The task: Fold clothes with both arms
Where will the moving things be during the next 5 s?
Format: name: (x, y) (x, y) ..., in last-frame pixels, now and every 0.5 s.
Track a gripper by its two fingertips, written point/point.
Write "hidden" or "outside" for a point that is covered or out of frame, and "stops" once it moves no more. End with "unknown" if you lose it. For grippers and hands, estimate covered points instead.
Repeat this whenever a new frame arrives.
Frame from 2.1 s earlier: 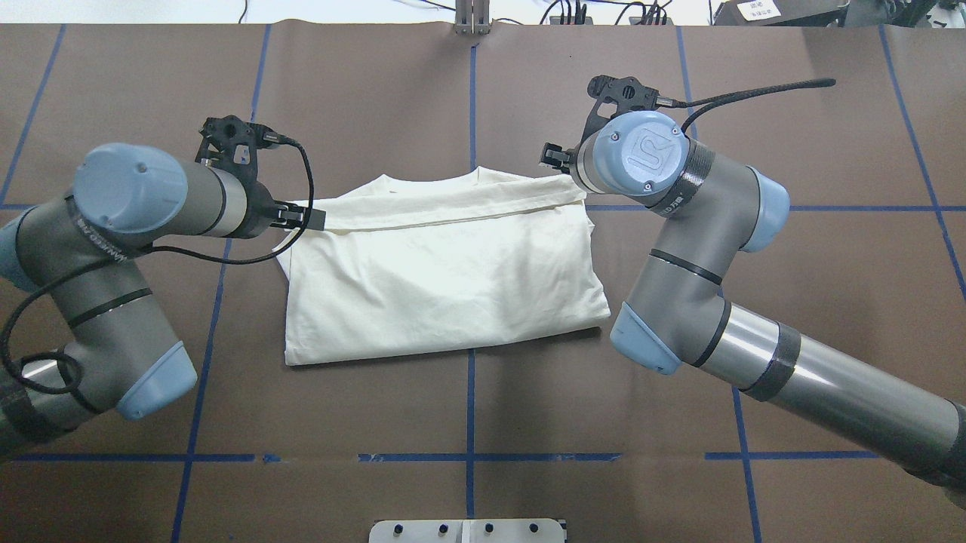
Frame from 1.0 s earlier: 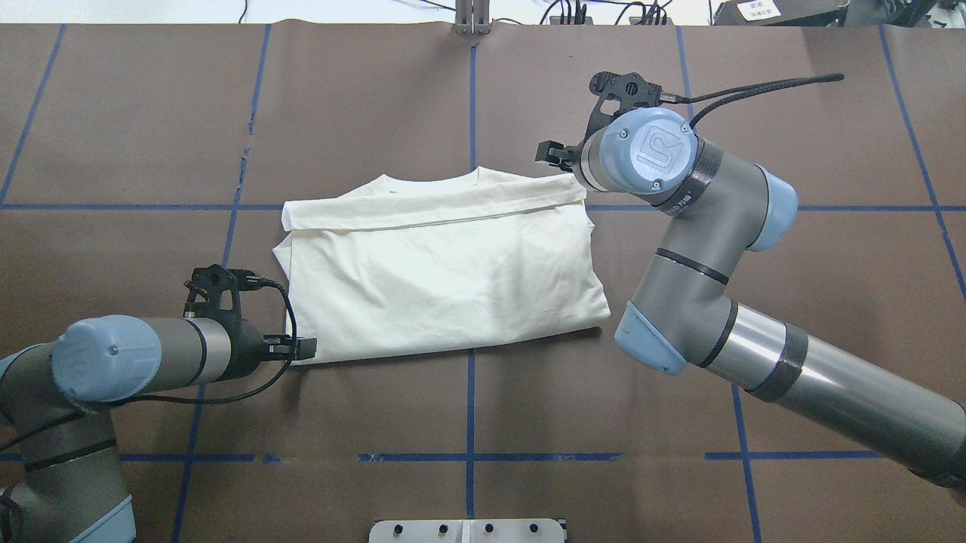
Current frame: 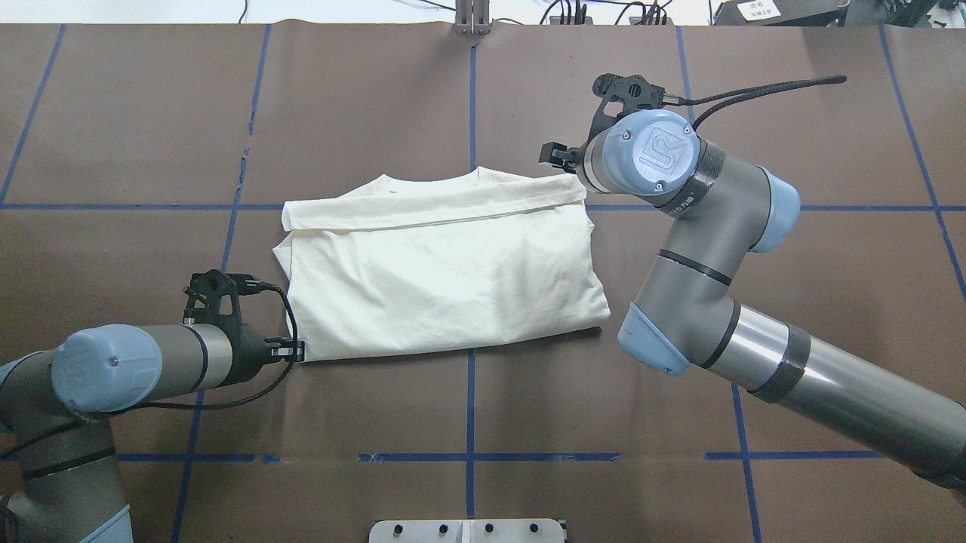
cream t-shirt: (442, 267) (437, 259) (393, 226) (382, 207) (375, 196) stops
robot's left gripper: (298, 343)/(299, 343) (252, 270)/(253, 270) (254, 146)/(254, 146) (262, 87)/(267, 88) (205, 77)/(245, 92) (187, 82)/(234, 101) stops
robot's right gripper: (558, 163)/(613, 176) (559, 163)/(613, 177) (559, 161)/(614, 175) (557, 158)/(612, 172) (523, 158)/(577, 174) (482, 174)/(514, 186) (466, 192)/(495, 202) (470, 205)/(497, 214) (468, 211)/(493, 219) (464, 220)/(486, 228) (465, 226)/(480, 231)

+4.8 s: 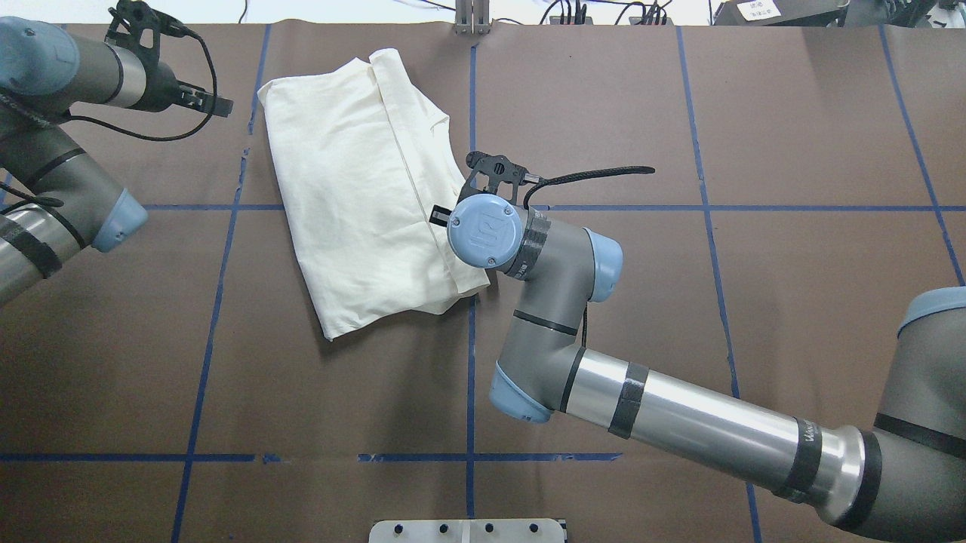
cream t-shirt: (374, 195) (388, 199) (402, 205) (426, 230) (451, 255) (475, 279) stops
robot's left gripper: (182, 88)/(229, 107) (182, 88)/(229, 107) (183, 87)/(230, 106) (184, 87)/(231, 106) (185, 86)/(232, 105) (186, 95)/(233, 114) (174, 110)/(219, 130) (172, 113)/(217, 131) stops
robot's right gripper: (463, 225)/(483, 231) (474, 229)/(475, 230) (504, 229)/(505, 230) (551, 301)/(552, 301) (562, 343)/(565, 344) (542, 349)/(587, 348) (526, 397)/(584, 377) (523, 430)/(572, 403) (530, 429)/(564, 409) (540, 416)/(550, 409) (542, 410)/(546, 408)

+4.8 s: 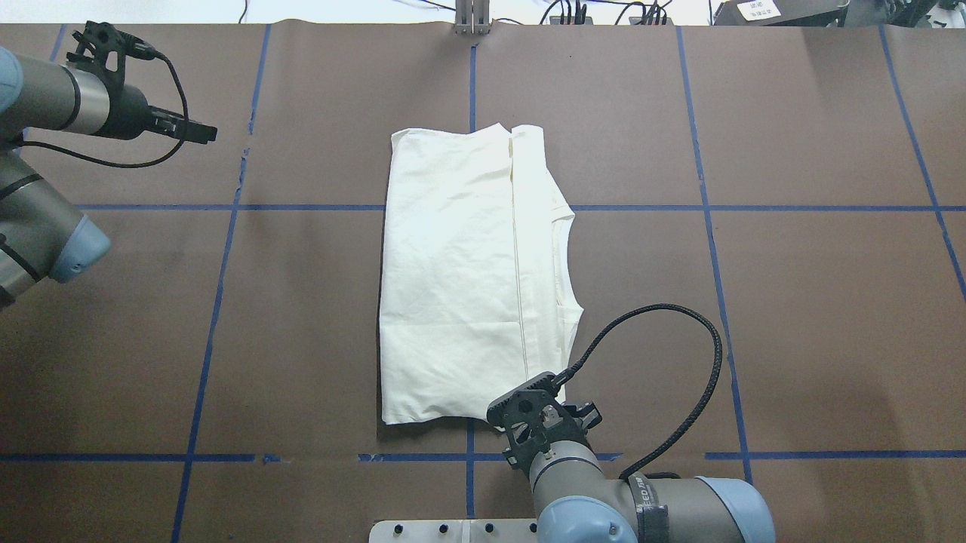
cream t-shirt: (475, 279) (475, 279) (476, 280) (481, 290) (487, 296) stops
robot's left gripper: (168, 117)/(214, 134) (169, 117)/(215, 135) (172, 120)/(218, 137) (173, 120)/(219, 137) (174, 120)/(220, 136) (177, 121)/(222, 137) (179, 124)/(225, 139) stops
robot's right gripper: (540, 412)/(548, 407) (542, 403)/(543, 403) (570, 400)/(571, 399) (598, 427)/(599, 427) (583, 434)/(604, 437) (555, 370)/(613, 371) (554, 358)/(612, 350) (570, 367)/(626, 355) (603, 345)/(659, 331) (638, 304)/(695, 290) (569, 249)/(625, 237)

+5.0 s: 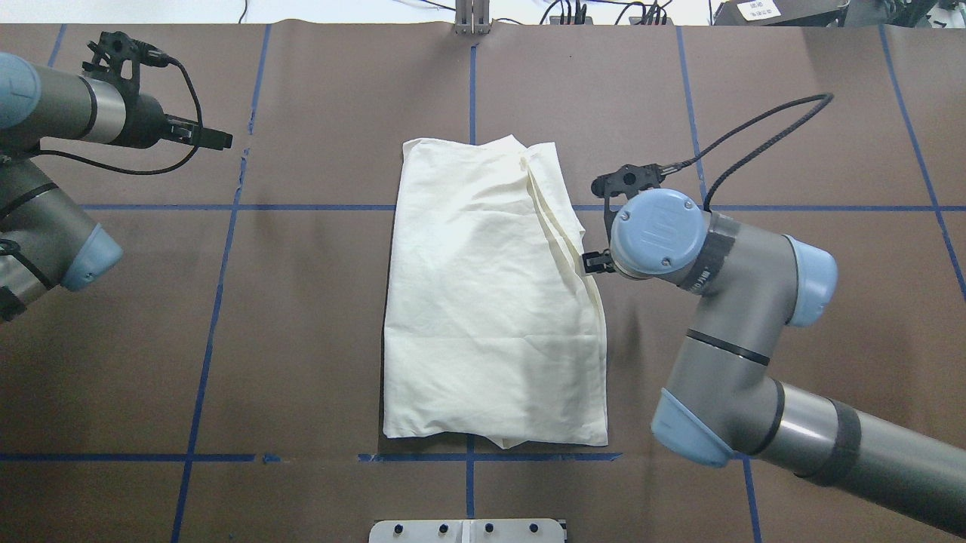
robot's left gripper: (185, 128)/(231, 142) (187, 130)/(232, 144) (189, 133)/(234, 147) (191, 133)/(236, 147) (209, 135)/(255, 145) (261, 207)/(306, 208) (314, 315)/(359, 304) (359, 389)/(386, 376) (378, 418)/(405, 404) (380, 435)/(408, 422) (382, 441)/(410, 428)
robot's right gripper: (571, 250)/(628, 238) (533, 235)/(585, 224) (560, 229)/(611, 214) (622, 201)/(672, 181) (609, 184)/(661, 171) (594, 217)/(645, 226) (586, 286)/(633, 311) (586, 313)/(633, 340) stops

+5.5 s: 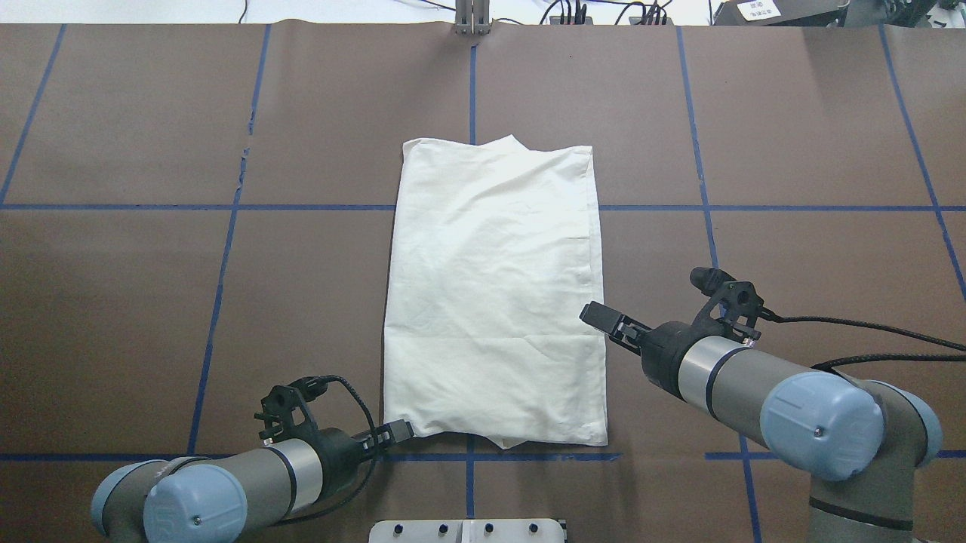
robot's left gripper: (382, 439)/(410, 427) (396, 437)/(419, 428) (409, 426)/(413, 424) (412, 423)/(413, 423) stops
robot's right gripper: (585, 312)/(632, 339) (585, 312)/(632, 339) (582, 314)/(628, 341) (570, 325)/(611, 358) (551, 365)/(586, 400) (544, 389)/(582, 423) (547, 396)/(585, 429) (547, 400)/(584, 432) (532, 396)/(563, 425) (537, 395)/(549, 407) (543, 396)/(544, 397)

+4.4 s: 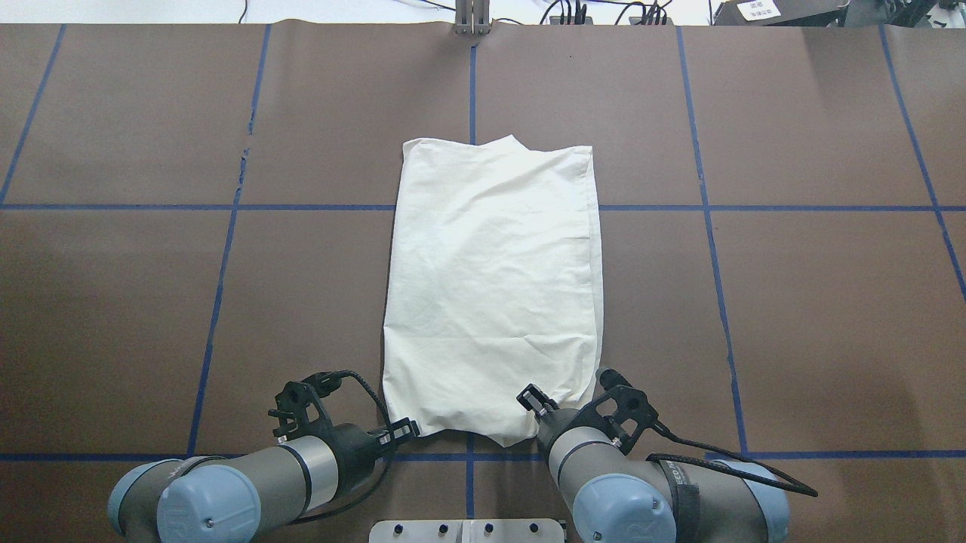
cream t-shirt: (495, 294) (494, 291) (490, 311) (489, 353) (486, 338) (488, 317) (499, 304) stops
robot's left gripper: (415, 426)/(415, 426) (417, 426)/(418, 426) (412, 431)/(412, 431) (381, 449)/(382, 449) (407, 370)/(407, 369) (407, 295)/(408, 294) (409, 286)/(410, 285) (402, 288)/(424, 283) (372, 275)/(432, 269) (364, 270)/(424, 266) (363, 269)/(424, 265)
robot's right gripper: (536, 395)/(551, 409) (543, 397)/(545, 398) (556, 391)/(557, 393) (581, 421)/(582, 422) (550, 344)/(551, 345) (559, 279)/(560, 280) (555, 265)/(556, 266) (546, 256)/(555, 263) (516, 235)/(566, 257) (508, 276)/(564, 281) (543, 257)/(597, 250)

